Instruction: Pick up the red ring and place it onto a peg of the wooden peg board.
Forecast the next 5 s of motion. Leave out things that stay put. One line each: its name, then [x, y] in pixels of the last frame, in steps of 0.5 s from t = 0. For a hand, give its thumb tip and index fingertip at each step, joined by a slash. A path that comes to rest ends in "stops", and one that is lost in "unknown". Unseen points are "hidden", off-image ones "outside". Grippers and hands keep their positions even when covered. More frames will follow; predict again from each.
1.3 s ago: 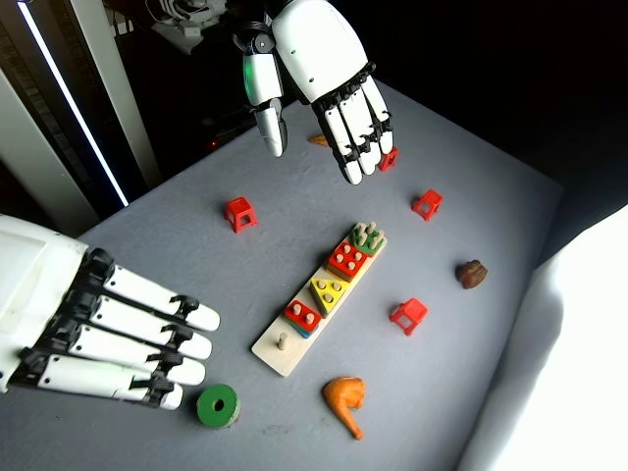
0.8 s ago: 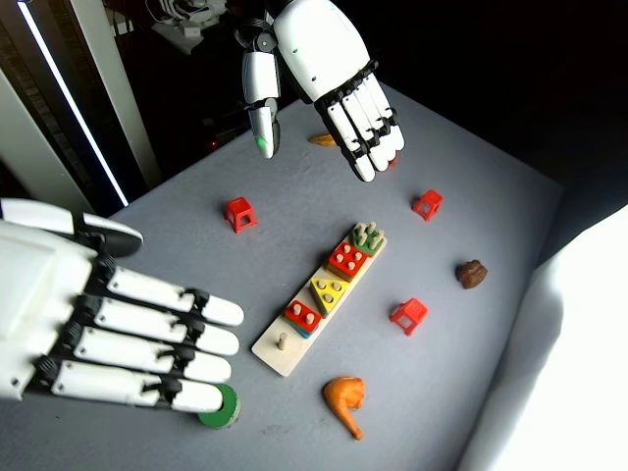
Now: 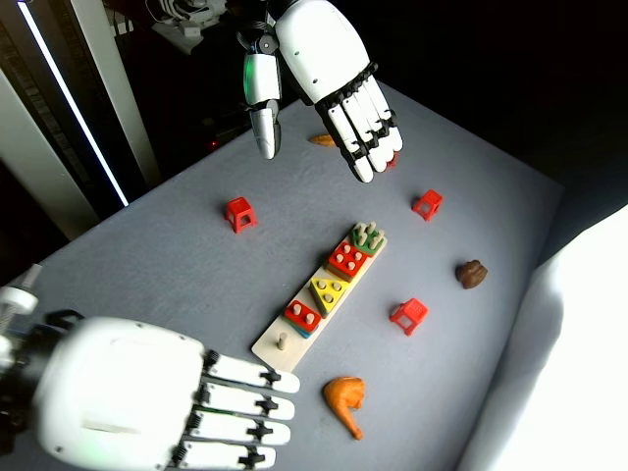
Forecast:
left robot hand: [182, 368]/[298, 385] [190, 383]/[286, 394] [197, 396]/[273, 404] [200, 402]/[255, 408] [209, 396]/[252, 401] [245, 354]/[289, 356] [267, 329]/[308, 332] [270, 325]/[312, 329] [271, 328]/[313, 331] [267, 333]/[309, 336] [262, 339]/[304, 342]

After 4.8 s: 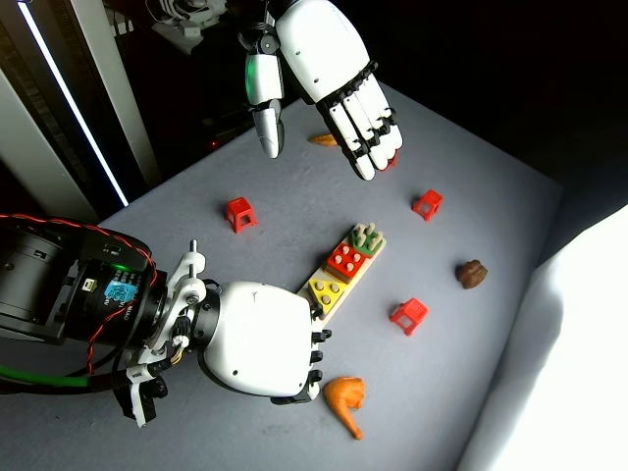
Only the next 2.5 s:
left robot hand: [262, 337]/[303, 339] [261, 341]/[305, 345] [259, 342]/[331, 343] [198, 336]/[291, 347] [123, 328]/[234, 352] [78, 324]/[200, 355]

